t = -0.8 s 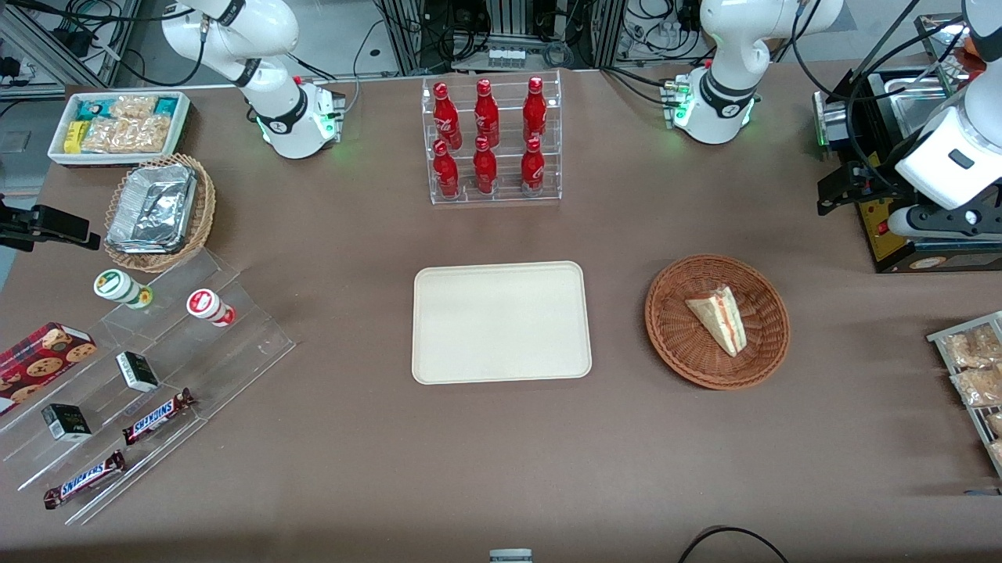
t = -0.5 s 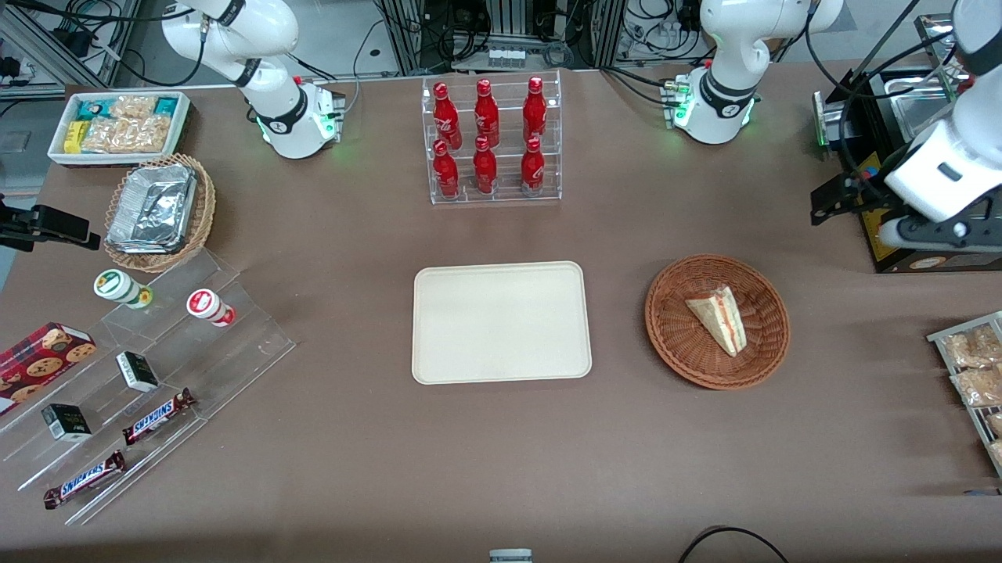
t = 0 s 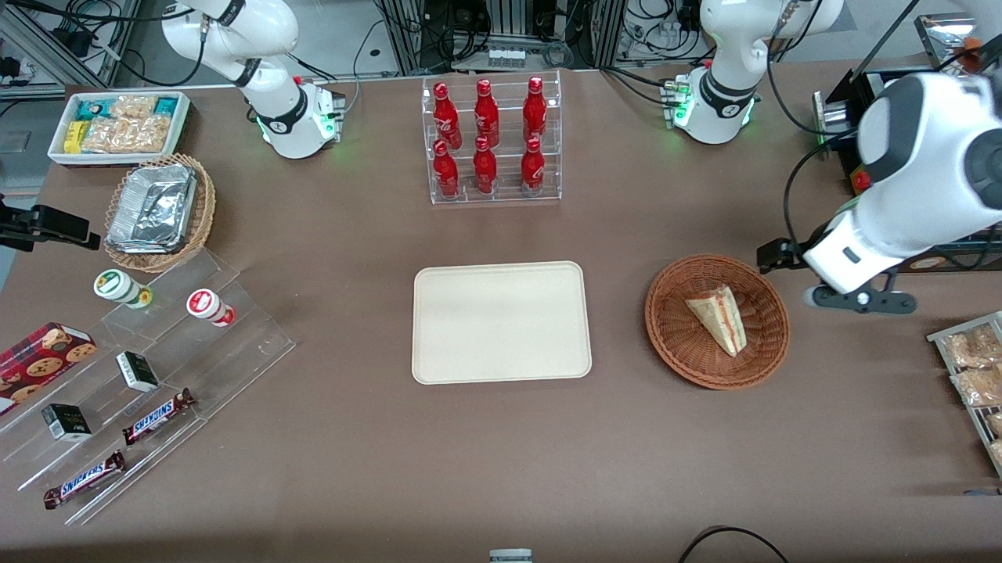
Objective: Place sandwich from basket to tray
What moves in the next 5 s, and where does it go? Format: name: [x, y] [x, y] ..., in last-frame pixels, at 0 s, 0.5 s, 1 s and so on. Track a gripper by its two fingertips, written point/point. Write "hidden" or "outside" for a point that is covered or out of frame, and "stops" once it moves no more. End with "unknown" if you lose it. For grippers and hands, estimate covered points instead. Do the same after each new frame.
wrapped triangular sandwich: [719, 319] [719, 319] [719, 319] [719, 319] [719, 319] [719, 319] [722, 319] [696, 324] [622, 332] [545, 329] [518, 324]
gripper: [764, 268]/[820, 273] [736, 289]/[785, 292] [727, 300]/[770, 290] [713, 311]/[746, 287] [708, 316]/[738, 291] [706, 319]/[732, 296] [716, 307]/[727, 299] [697, 312]/[705, 308] [618, 314]/[627, 311] [541, 312]/[549, 310] [506, 308]/[514, 306]

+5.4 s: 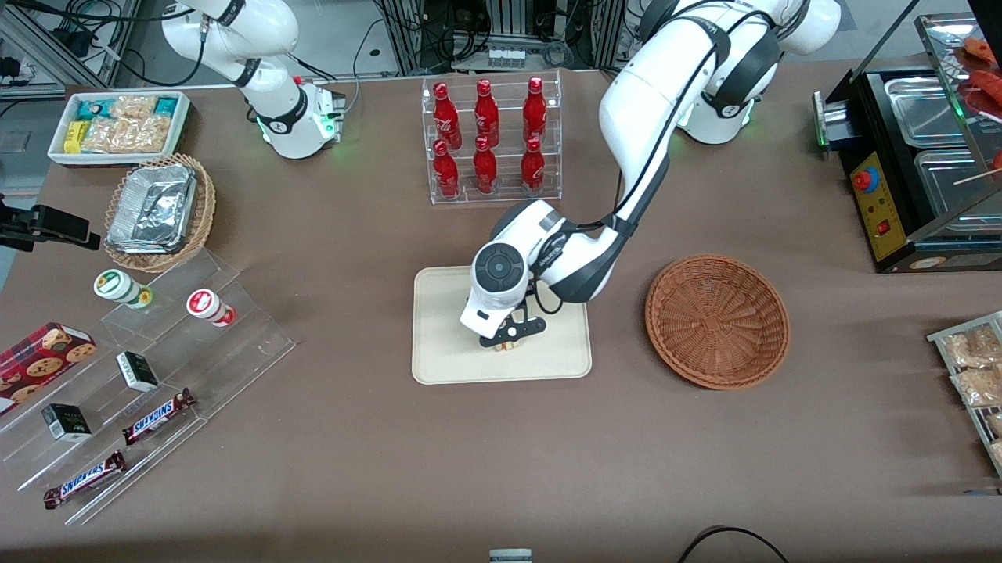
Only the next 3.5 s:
gripper: [497, 304]/[505, 302] [489, 304]/[505, 299] [474, 307]/[515, 294] [513, 303]/[561, 293] [598, 305]/[652, 301] [654, 296]/[710, 295] [706, 284]/[765, 285] [779, 243]/[841, 251]

